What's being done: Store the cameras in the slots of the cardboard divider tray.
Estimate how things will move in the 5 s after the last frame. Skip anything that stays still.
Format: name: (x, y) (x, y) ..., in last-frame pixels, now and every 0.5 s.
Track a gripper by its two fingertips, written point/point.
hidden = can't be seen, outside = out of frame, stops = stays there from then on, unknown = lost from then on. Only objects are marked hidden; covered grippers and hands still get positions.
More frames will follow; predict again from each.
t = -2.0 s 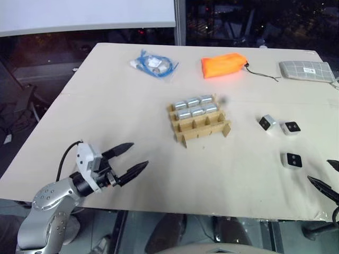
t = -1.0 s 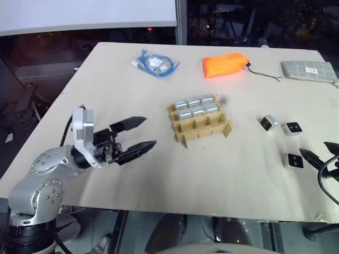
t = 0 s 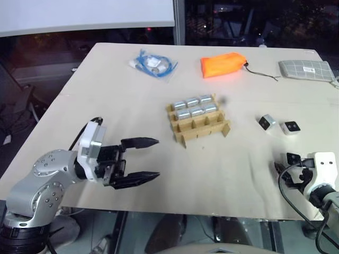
small silver and black camera: (291, 160) (282, 151) (209, 128) (199, 132) (195, 128) (190, 123) (186, 120) (183, 125) stops
left gripper: (159, 141)/(160, 174) (159, 132)/(165, 158) (192, 126)/(194, 124) (194, 127)/(197, 124) (192, 124)/(195, 124) (189, 117)/(193, 121) (186, 114)/(190, 120) (184, 118)/(187, 125) (180, 100)/(188, 116) (175, 104)/(184, 128) (165, 129)/(174, 156)
right gripper: (274, 162)/(299, 159) (272, 156)/(291, 152) (204, 139)/(214, 117) (194, 143)/(202, 121) (207, 144)/(219, 119) (223, 145)/(239, 119) (233, 147)/(252, 120) (234, 147)/(254, 120) (240, 139)/(260, 117) (252, 123)/(273, 110) (273, 119)/(292, 114)

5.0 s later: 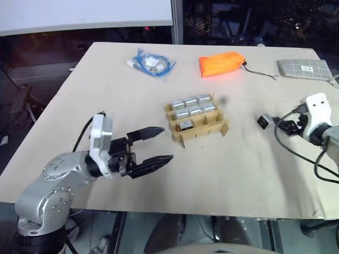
small silver and black camera: (289, 128) (287, 126) (287, 126) (264, 126) (235, 125) (212, 124) (206, 120) (201, 115) (201, 115) (200, 117) (199, 119)
left gripper: (165, 129)/(174, 156) (164, 133)/(173, 161) (163, 133)/(172, 162) (176, 132)/(183, 152) (192, 128)/(197, 136) (206, 123)/(210, 121) (201, 120)/(205, 119) (198, 112)/(201, 114) (199, 110)/(202, 116) (199, 111)/(201, 117) (192, 111)/(196, 122)
right gripper: (273, 119)/(292, 114) (280, 128)/(290, 120) (280, 128)/(290, 120) (256, 130)/(266, 118) (228, 132)/(237, 116) (204, 133)/(213, 112) (204, 135)/(213, 112) (220, 140)/(234, 115) (243, 143)/(260, 122) (246, 145)/(265, 123) (250, 140)/(267, 124)

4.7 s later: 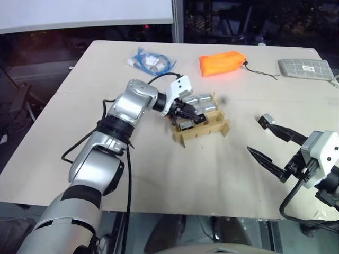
small silver and black camera: (266, 121) (265, 121) (264, 120) (262, 119) (258, 116) (255, 113) (234, 106) (215, 110) (212, 116) (211, 117) (212, 119)
left gripper: (198, 112)/(200, 119) (188, 111)/(193, 124) (179, 109)/(187, 130) (165, 118)/(175, 144) (162, 125)/(172, 151) (158, 131)/(169, 159) (157, 137)/(169, 164) (153, 142)/(166, 169) (147, 145)/(162, 171) (143, 145)/(159, 170) (144, 141)/(160, 166)
right gripper: (247, 147)/(266, 125) (252, 136)/(268, 122) (257, 125)/(270, 119) (257, 120)/(268, 117) (253, 117)/(265, 113) (250, 115)/(262, 109) (230, 110)/(239, 102) (213, 115)/(215, 104) (210, 120)/(212, 109) (210, 122)/(211, 110) (217, 122)/(216, 105)

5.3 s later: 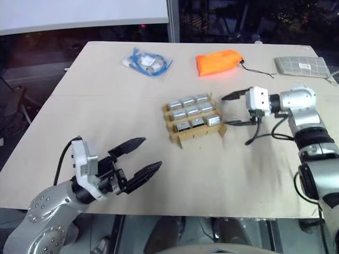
small silver and black camera: (212, 120) (208, 119) (208, 117) (207, 116) (207, 116) (208, 116) (206, 113) (205, 111) (205, 110) (206, 113) (208, 115)
right gripper: (224, 123)/(221, 99) (216, 129)/(214, 105) (209, 124)/(209, 100) (208, 124)/(208, 100) (208, 123)/(208, 100) (208, 121)/(208, 98) (206, 116)/(208, 92) (204, 114)/(207, 93) (203, 114)/(205, 100) (204, 118)/(205, 108) (207, 119)/(207, 109)

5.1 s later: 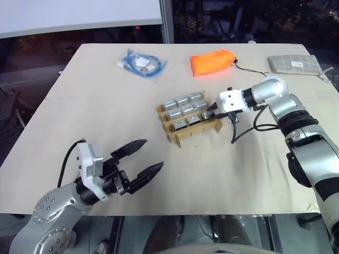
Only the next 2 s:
left gripper: (147, 140)/(164, 162) (146, 142)/(163, 164) (133, 130)/(154, 146) (131, 126)/(151, 139) (138, 146)/(157, 158)
right gripper: (207, 120)/(207, 109) (209, 121)/(207, 109) (230, 120)/(236, 95) (245, 129)/(261, 111) (256, 137)/(275, 120)

